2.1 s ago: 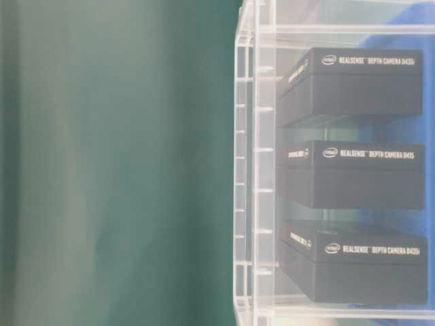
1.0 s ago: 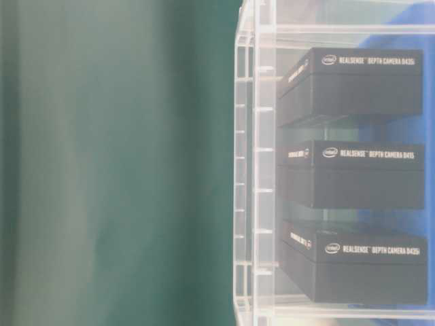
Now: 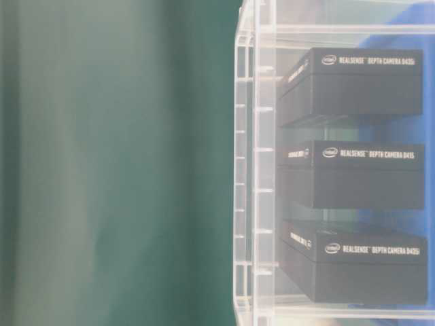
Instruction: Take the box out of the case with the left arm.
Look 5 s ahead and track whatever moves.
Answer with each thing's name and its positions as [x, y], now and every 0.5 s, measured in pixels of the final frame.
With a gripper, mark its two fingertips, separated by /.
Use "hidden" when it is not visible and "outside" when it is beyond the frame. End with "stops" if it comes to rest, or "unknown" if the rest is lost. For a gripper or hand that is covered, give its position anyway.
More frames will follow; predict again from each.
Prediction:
robot's left gripper: outside outside outside outside outside outside outside outside outside outside [164, 301]/[151, 226]

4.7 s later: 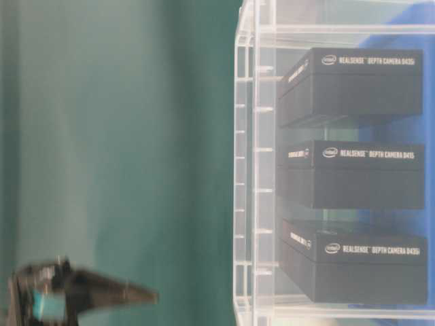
robot's left gripper: outside/[151, 292] [171, 260]/[157, 185] [190, 206]/[177, 129] [199, 207]/[189, 130] [198, 209]/[189, 131] [202, 208]/[193, 131] [202, 207]/[193, 130] [218, 210]/[211, 133] [256, 212]/[252, 135] [281, 217]/[277, 143] [312, 208]/[308, 135]

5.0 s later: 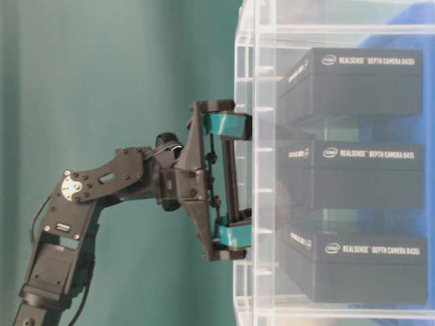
black RealSense D415 box: [349, 175] [350, 176] [350, 177] [330, 177] [277, 177] [212, 177] [146, 177] [146, 177] [146, 178] [146, 179] [129, 186]
robot's left gripper: [311, 209]/[307, 136] [323, 206]/[321, 141] [323, 197]/[322, 149] [317, 202]/[317, 153] [234, 187]/[231, 138] [141, 194]/[136, 145] [124, 200]/[119, 150] [124, 201]/[120, 151] [124, 202]/[120, 152] [124, 202]/[120, 152] [120, 200]/[115, 149]

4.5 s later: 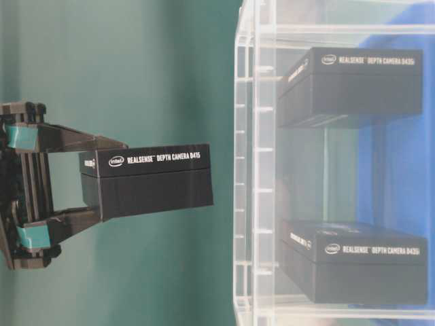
black RealSense D415 box: [146, 179] [129, 186] [112, 192] [95, 198] [177, 224] [286, 243] [385, 247] [407, 239] [414, 233] [417, 218] [418, 209]
robot's left gripper: [124, 201]/[120, 152] [120, 200]/[115, 149] [101, 196]/[93, 130] [48, 232]/[34, 128] [77, 248]/[67, 140] [257, 243]/[245, 141] [426, 267]/[416, 168] outside outside outside [415, 293]/[396, 147]

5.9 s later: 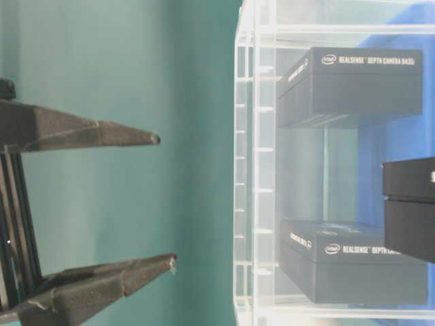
robot's left gripper: [168, 264]/[148, 133] outside/[139, 226] outside outside outside outside outside outside outside outside/[181, 298] [195, 269]/[187, 195]

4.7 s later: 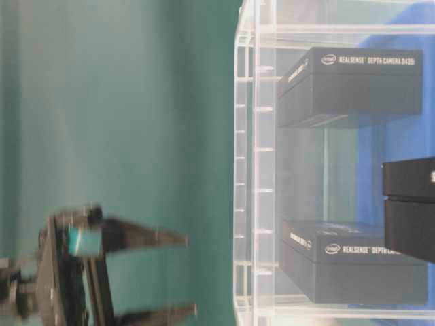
black RealSense D435i box: [352, 261] [352, 261] [352, 261] [352, 261] [352, 261] [352, 261] [352, 261] [352, 261] [352, 261] [351, 259] [277, 264]
robot's left gripper: [190, 315]/[181, 240] [194, 273]/[187, 198] [197, 276]/[191, 201] [199, 278]/[193, 203] [234, 292]/[232, 216] [283, 290]/[281, 215] [316, 290]/[316, 216] [318, 287]/[315, 213] [318, 273]/[315, 223] [316, 272]/[313, 222] [246, 279]/[242, 228]

